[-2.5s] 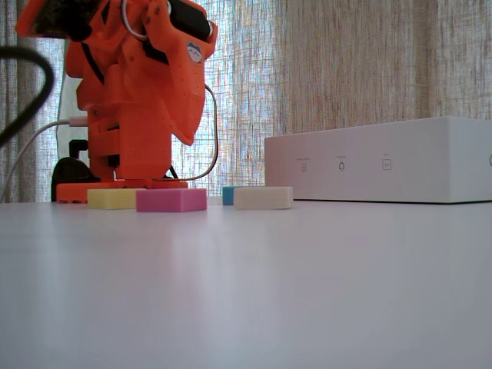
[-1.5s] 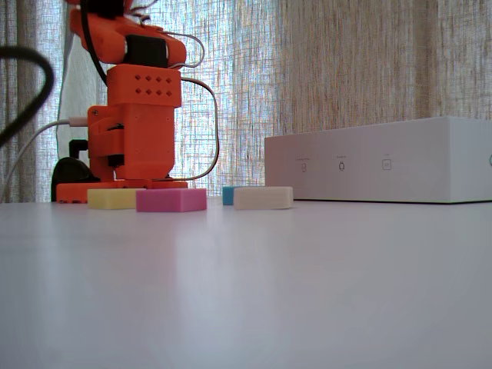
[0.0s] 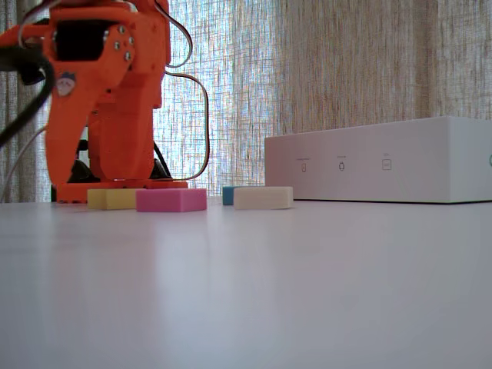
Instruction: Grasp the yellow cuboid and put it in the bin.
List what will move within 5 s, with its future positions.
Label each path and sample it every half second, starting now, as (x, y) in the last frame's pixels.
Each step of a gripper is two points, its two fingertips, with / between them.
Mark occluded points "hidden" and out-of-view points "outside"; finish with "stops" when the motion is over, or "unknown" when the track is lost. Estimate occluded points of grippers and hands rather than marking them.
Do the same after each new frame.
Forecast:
yellow cuboid: (116, 198) (113, 199) (111, 199) (173, 79) hidden (407, 39) (397, 98) hidden hidden hidden hidden
orange robot gripper: (126, 185)/(59, 187) (122, 204)/(74, 210) (124, 204)/(96, 208) outside outside (391, 52)/(412, 23) (379, 104)/(417, 81) outside outside outside outside

